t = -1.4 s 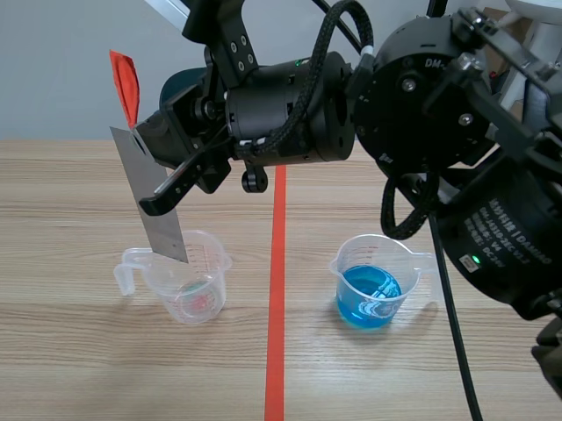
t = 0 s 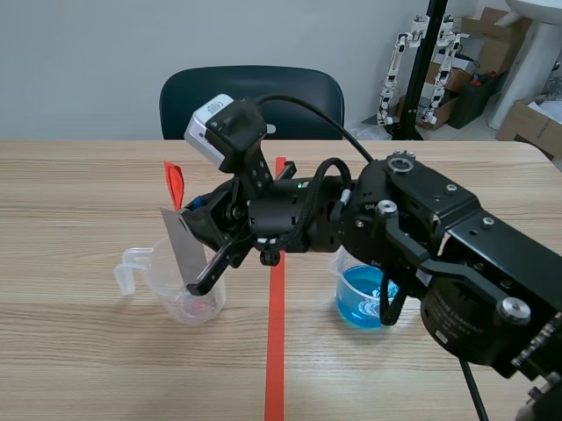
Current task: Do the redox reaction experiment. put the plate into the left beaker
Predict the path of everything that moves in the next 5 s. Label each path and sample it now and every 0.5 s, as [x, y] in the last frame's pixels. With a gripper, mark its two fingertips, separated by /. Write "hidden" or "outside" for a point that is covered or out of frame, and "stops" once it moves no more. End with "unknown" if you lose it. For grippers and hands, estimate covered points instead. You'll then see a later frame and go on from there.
metal plate with red tag: [186, 245] [173, 253] [196, 251] stops
robot's right gripper: [188, 216]/[188, 216] [176, 231]/[176, 230] [165, 239]/[220, 181] [166, 232]/[221, 175] [166, 232]/[221, 175] [166, 231]/[221, 174] [127, 71]/[213, 15] [136, 89]/[218, 33] stops

